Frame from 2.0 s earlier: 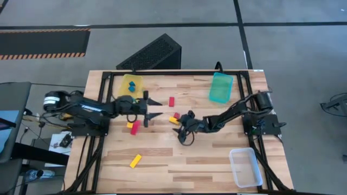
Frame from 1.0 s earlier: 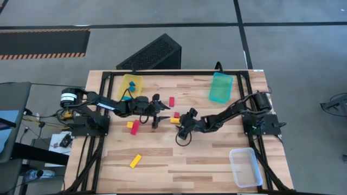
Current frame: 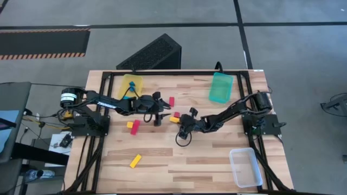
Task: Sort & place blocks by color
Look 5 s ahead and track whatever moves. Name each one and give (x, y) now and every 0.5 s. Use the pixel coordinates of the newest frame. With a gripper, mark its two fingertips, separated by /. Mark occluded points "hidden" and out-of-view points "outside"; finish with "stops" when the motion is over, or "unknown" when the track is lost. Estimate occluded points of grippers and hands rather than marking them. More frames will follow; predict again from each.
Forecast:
short yellow block: (175, 120) (152, 145) (146, 153) (146, 152) (144, 149) (143, 147) (155, 140) (167, 131) (173, 124) (173, 128) (173, 128)
robot's left gripper: (170, 106)/(171, 113) (169, 111)/(168, 118) (162, 109)/(162, 116) (157, 109)/(158, 116) (151, 113)/(152, 119) (149, 117)/(151, 123) (150, 113)/(152, 120) (156, 113)/(159, 119) (169, 121)/(170, 127) (172, 127)/(172, 132) (172, 127)/(172, 132)
robot's right gripper: (178, 123)/(179, 120) (178, 125)/(179, 125) (174, 130)/(175, 128) (157, 145)/(158, 135) (145, 158)/(144, 146) (144, 152)/(143, 142) (157, 147)/(157, 143) (172, 122)/(174, 119) (172, 125)/(174, 121) (173, 129)/(174, 126) (172, 126)/(173, 123)

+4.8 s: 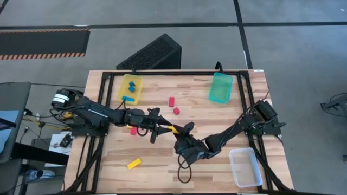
short yellow block: (173, 129) (172, 127) (172, 127) (172, 124) (172, 114) (195, 103) (211, 90) (215, 92) (215, 93) (214, 91) (220, 82)
robot's left gripper: (172, 126)/(172, 130) (172, 126)/(172, 133) (173, 123)/(172, 130) (173, 124)/(173, 128) (171, 113)/(172, 116) (193, 102)/(195, 105) (210, 89)/(211, 92) (214, 89)/(215, 93) (215, 91)/(216, 94) (214, 91)/(216, 96) (206, 85)/(208, 91)
robot's right gripper: (172, 128)/(173, 125) (172, 126)/(173, 123) (172, 127)/(173, 124) (172, 127)/(175, 122) (202, 118)/(209, 111) (207, 130)/(212, 122) (209, 132)/(213, 124) (210, 128)/(216, 120) (210, 125)/(215, 118) stops

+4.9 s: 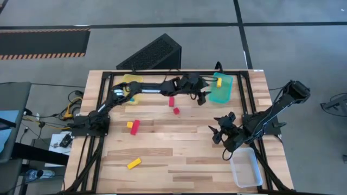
short yellow block: (219, 82) (222, 83) (225, 84) stops
yellow cube: (130, 125) hidden hidden hidden (130, 125) (130, 125) (129, 125) (135, 124) (155, 123) (174, 121) (184, 115)
long red block: (135, 127) (135, 127) (135, 127) (135, 127) (135, 127) (135, 127) (135, 127) (142, 129) (150, 130) (154, 131) (154, 131)
robot's left gripper: (209, 86)/(211, 92) (182, 91)/(184, 95) (156, 115)/(158, 120) (139, 106)/(142, 110) (131, 101)/(134, 105) (129, 100)/(133, 103) (129, 100)/(133, 103) (130, 102)/(134, 105) (132, 104)/(135, 108) (148, 109)/(150, 112) (167, 106)/(168, 110)
robot's right gripper: (208, 125)/(213, 118) (202, 124)/(207, 115) (180, 131)/(182, 122) (151, 131)/(152, 122) (132, 131)/(133, 122) (128, 128)/(130, 119) (130, 128)/(131, 122) (134, 126)/(134, 123) (156, 125)/(156, 122) (176, 123)/(177, 120) (186, 118)/(186, 114)

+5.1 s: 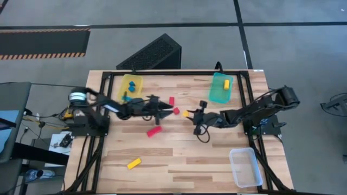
yellow cube: (185, 114) (188, 114) (187, 114) (186, 117) (185, 119) (184, 121) (184, 123) (185, 118) (187, 111) (196, 100) (205, 92)
robot's left gripper: (173, 107)/(173, 111) (186, 112)/(187, 117) (185, 112)/(186, 116) (187, 114)/(187, 118) (187, 116)/(186, 119) (188, 119)/(185, 126) (189, 124)/(187, 128) (189, 125)/(188, 128) (189, 110)/(189, 113) (199, 96)/(200, 100) (208, 91)/(209, 94)
robot's right gripper: (186, 116)/(187, 113) (188, 117)/(189, 114) (188, 117)/(188, 114) (186, 121)/(187, 117) (186, 123)/(186, 119) (185, 125)/(186, 121) (185, 127)/(185, 124) (185, 127)/(186, 123) (198, 117)/(203, 110) (216, 103)/(221, 97) (219, 102)/(224, 96)

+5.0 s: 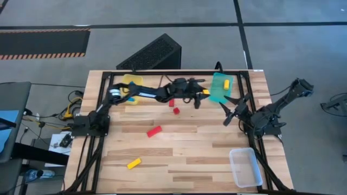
yellow cube: (205, 92) (215, 93) (219, 97) (223, 98) stops
long yellow block: (134, 164) (134, 164) (134, 164) (134, 164) (134, 164) (134, 164) (134, 164) (136, 164) (136, 160) (136, 160) (144, 155)
robot's left gripper: (208, 91)/(209, 94) (217, 91)/(218, 94) (215, 87)/(218, 92) (207, 92)/(208, 98) (181, 105)/(182, 110) (152, 138)/(152, 143) (137, 163)/(137, 168) (138, 164)/(139, 171) (137, 159)/(138, 167) (134, 156)/(135, 163) (142, 149)/(143, 152)
robot's right gripper: (219, 102)/(224, 96) (220, 103)/(224, 98) (220, 103)/(223, 98) (216, 108)/(219, 102) (209, 114)/(211, 108) (188, 127)/(188, 121) (167, 142)/(167, 135) (169, 139)/(170, 132) (170, 139)/(171, 132) (171, 139)/(171, 132) (180, 143)/(180, 136)

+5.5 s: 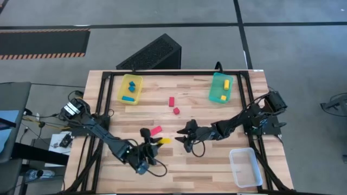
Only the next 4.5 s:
long yellow block: (163, 141) (165, 136) (162, 133) (167, 131) (176, 118) (205, 96) (222, 87) hidden (221, 93) (221, 93)
robot's left gripper: (162, 139)/(162, 142) (164, 133)/(164, 135) (161, 130)/(161, 133) (165, 128)/(165, 130) (168, 122)/(169, 127) (168, 104)/(170, 110) (170, 95)/(173, 101) (171, 97)/(172, 103) (167, 89)/(171, 93) (170, 93)/(175, 96)
robot's right gripper: (175, 139)/(177, 133) (171, 136)/(173, 131) (170, 135)/(172, 130) (169, 132)/(172, 127) (171, 126)/(171, 126) (204, 94)/(205, 93) (222, 88)/(224, 87) (210, 95)/(215, 92) (204, 103)/(209, 98) (204, 102)/(209, 98)

